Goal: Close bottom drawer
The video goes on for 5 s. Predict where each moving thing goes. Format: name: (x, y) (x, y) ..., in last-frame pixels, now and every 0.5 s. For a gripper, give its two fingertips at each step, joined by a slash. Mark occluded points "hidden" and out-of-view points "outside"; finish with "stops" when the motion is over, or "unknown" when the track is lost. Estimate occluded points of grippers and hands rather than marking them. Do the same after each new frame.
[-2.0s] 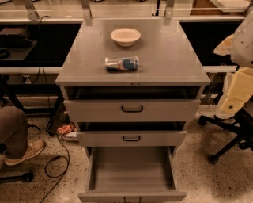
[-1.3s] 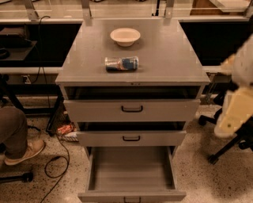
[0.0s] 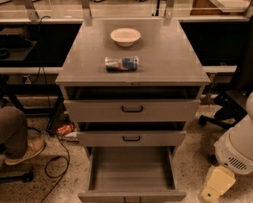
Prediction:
robot gripper with yellow fingers: (206, 201)/(200, 197) (192, 201)/(187, 201) outside outside outside outside (166, 201)/(163, 201) (167, 201)/(164, 201) (167, 201)/(164, 201) (168, 201)/(164, 201) (168, 201)/(165, 200)

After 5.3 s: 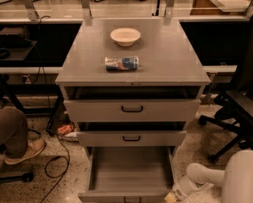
gray drawer with black handle: (132, 175) (132, 173) (132, 172) (132, 171) (132, 171) (131, 169) (131, 166) (131, 166) (131, 165) (131, 163) (130, 158)
robot gripper with yellow fingers: (169, 201)/(166, 199) (168, 201)/(165, 199) (169, 200)/(166, 197) (169, 200)/(166, 196) (168, 199)/(165, 196) (168, 198)/(165, 194) (168, 193)/(165, 190) (167, 193)/(164, 189) (166, 192)/(164, 189) (164, 189)/(162, 185) (162, 183)/(159, 179)

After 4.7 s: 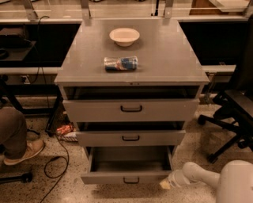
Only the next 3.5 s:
gray drawer with black handle: (130, 162) (130, 156) (130, 154) (130, 153) (130, 151) (130, 148) stops
robot gripper with yellow fingers: (164, 188)/(161, 184) (161, 180)/(158, 176) (160, 177)/(157, 173) (157, 174)/(154, 170) (156, 170)/(153, 166) (155, 167)/(152, 163) (155, 165)/(152, 162) (159, 172)/(156, 169)

